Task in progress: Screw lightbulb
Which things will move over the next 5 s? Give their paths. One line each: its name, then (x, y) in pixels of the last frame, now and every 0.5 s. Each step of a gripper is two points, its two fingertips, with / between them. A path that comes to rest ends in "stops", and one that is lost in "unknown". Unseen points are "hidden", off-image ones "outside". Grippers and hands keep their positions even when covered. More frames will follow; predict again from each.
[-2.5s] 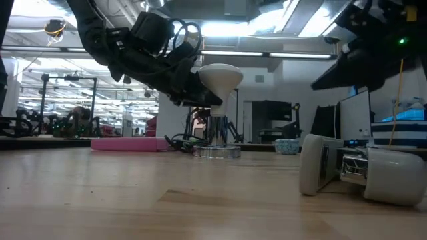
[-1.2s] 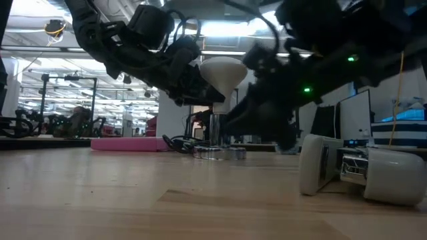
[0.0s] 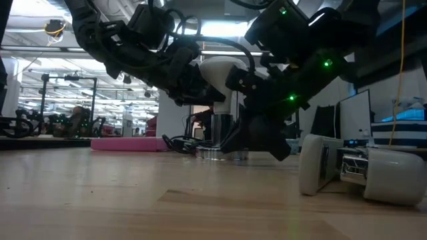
bundled black power cord: (185, 144) (175, 145) (138, 146) (137, 146) (137, 146) (137, 146) (137, 146) (137, 146) (137, 146) (139, 146) (144, 146)
robot's right gripper: (230, 159)/(230, 157) (246, 157)/(246, 155) (253, 152)/(253, 151) (256, 146)/(256, 145) (308, 148)/(307, 147) (325, 50)/(325, 49) (312, 83)/(313, 83) (279, 124)/(282, 120) (233, 132)/(235, 126) (217, 151)/(220, 144) (230, 159)/(231, 154)

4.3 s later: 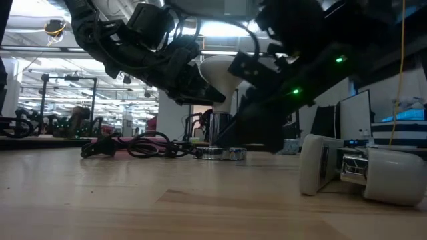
bundled black power cord: (137, 146) (142, 146) (147, 147) (157, 149) (158, 149) (160, 149) (161, 149) (164, 149) (166, 149) (168, 149) (182, 150)
robot's right gripper: (217, 144)/(220, 137) (225, 157)/(227, 151) (239, 163)/(241, 158) (248, 161)/(251, 157) (248, 143)/(249, 140) (235, 138)/(237, 136) (226, 132)/(230, 129) (226, 128)/(230, 124) (226, 153)/(230, 146) (237, 157)/(244, 150) (244, 155)/(252, 149)

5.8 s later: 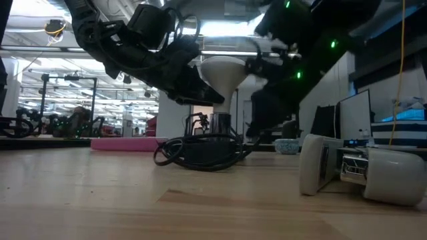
bundled black power cord: (204, 152) (204, 152) (205, 152) (212, 152) (240, 152) (253, 153) stops
robot's right gripper: (248, 136)/(253, 131) (228, 111)/(234, 109) (219, 146)/(225, 141) (230, 159)/(235, 156) (244, 153)/(247, 150) (252, 149)/(254, 146) (245, 154)/(247, 151) (245, 158)/(249, 151) (241, 134)/(245, 129) (213, 125)/(221, 122) (225, 152)/(231, 147)

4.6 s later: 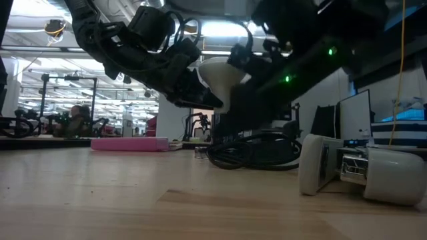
white lightbulb: (223, 79) (225, 79) (228, 80) (232, 81) (236, 81) stops
chrome lamp socket base: (222, 139) (224, 139) (228, 140) (231, 140) (234, 140) stops
robot's left gripper: (219, 107)/(220, 104) (218, 108)/(219, 106) (217, 110)/(218, 108) (221, 103)/(222, 101) (211, 109)/(212, 107) (206, 102)/(206, 99) (204, 96)/(204, 93) (205, 95)/(206, 90) (222, 96)/(223, 92) (223, 104)/(225, 102) (223, 104)/(224, 102)
robot's right gripper: (213, 134)/(221, 131) (228, 154)/(233, 149) (232, 152)/(234, 150) (232, 152)/(234, 150) (233, 126)/(234, 125) (269, 87)/(269, 87) (322, 7)/(321, 9) (320, 21)/(315, 24) (301, 88)/(294, 79) (282, 138)/(276, 124) (267, 136)/(265, 125)

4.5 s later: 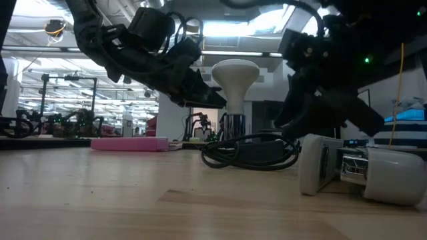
white lightbulb: (236, 81) (236, 81) (236, 81) (237, 81) (237, 81) (238, 82) (244, 85) stops
bundled black power cord: (250, 152) (250, 152) (250, 152) (250, 152) (250, 152) (252, 153) (261, 153) stops
robot's left gripper: (223, 104)/(225, 102) (223, 104)/(224, 102) (228, 104)/(229, 101) (227, 105)/(228, 102) (227, 105)/(229, 102) (226, 107)/(227, 105) (226, 107)/(227, 105) (225, 108)/(228, 105) (223, 117)/(226, 115) (222, 119)/(224, 119) (209, 135)/(211, 136)
robot's right gripper: (282, 138)/(276, 124) (267, 136)/(265, 125) (266, 138)/(264, 127) (266, 138)/(264, 127) (245, 132)/(246, 122) (242, 151)/(243, 145) (258, 153)/(258, 153) stops

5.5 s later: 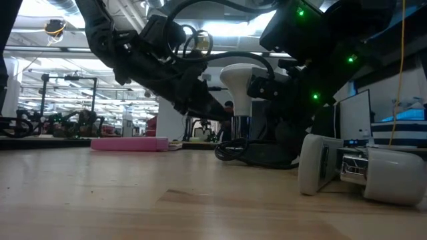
bundled black power cord: (258, 153) (258, 153) (258, 153) (258, 153) (260, 153) (262, 153) (268, 151) (274, 151) (279, 150) stops
robot's left gripper: (223, 117)/(227, 114) (233, 111)/(238, 107) (241, 99)/(246, 93) (246, 107)/(251, 103) (247, 107)/(250, 104) (246, 110)/(249, 108) stops
robot's right gripper: (256, 155)/(255, 154) (256, 155)/(255, 154) (255, 155)/(255, 154) (255, 155)/(255, 154) (258, 155)/(258, 154) (265, 154)/(265, 153) (270, 152)/(271, 151) (273, 151)/(273, 150) (269, 152)/(273, 145) (263, 138)/(266, 134) (241, 128)/(245, 126)

